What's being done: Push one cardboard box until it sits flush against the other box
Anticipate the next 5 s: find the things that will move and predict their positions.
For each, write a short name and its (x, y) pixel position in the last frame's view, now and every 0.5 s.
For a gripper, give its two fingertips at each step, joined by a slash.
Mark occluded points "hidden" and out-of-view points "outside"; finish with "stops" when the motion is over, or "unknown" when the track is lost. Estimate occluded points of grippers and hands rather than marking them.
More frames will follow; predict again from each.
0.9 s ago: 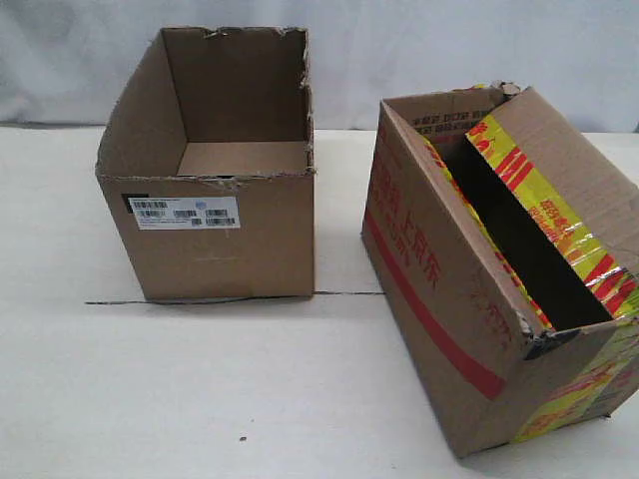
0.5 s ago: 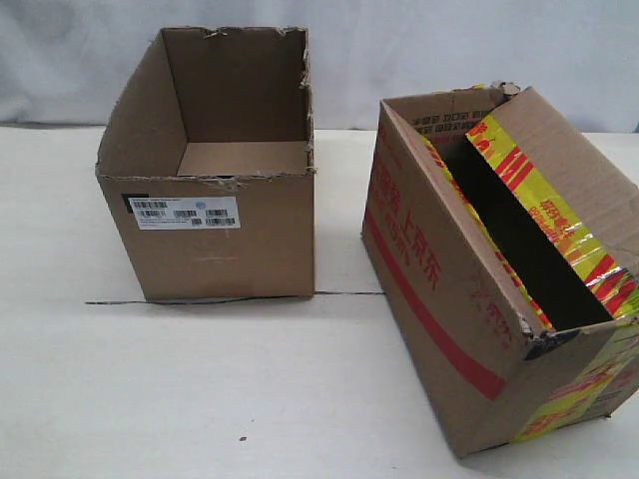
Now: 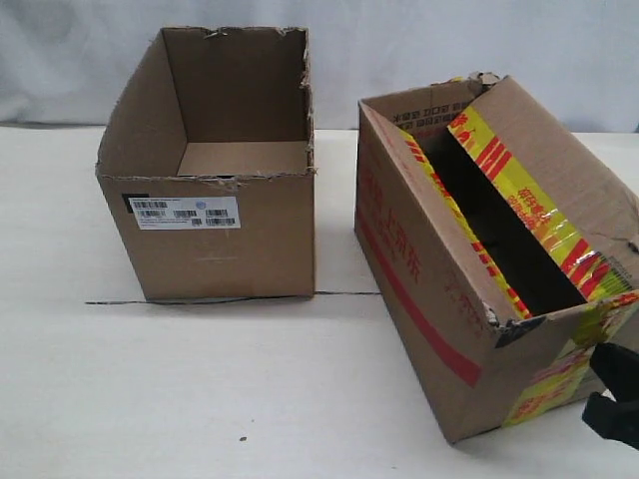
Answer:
cardboard box with yellow and red tape: (492, 254) (466, 212) (438, 180) (410, 158) (398, 152) stops
black robot gripper: (594, 356)/(586, 410) (533, 302)/(506, 323) (461, 267)/(452, 280) (392, 246)/(393, 257) (374, 242)/(376, 253) (461, 237)/(453, 276) (567, 308)/(582, 427) (625, 343)/(633, 476) outside outside outside

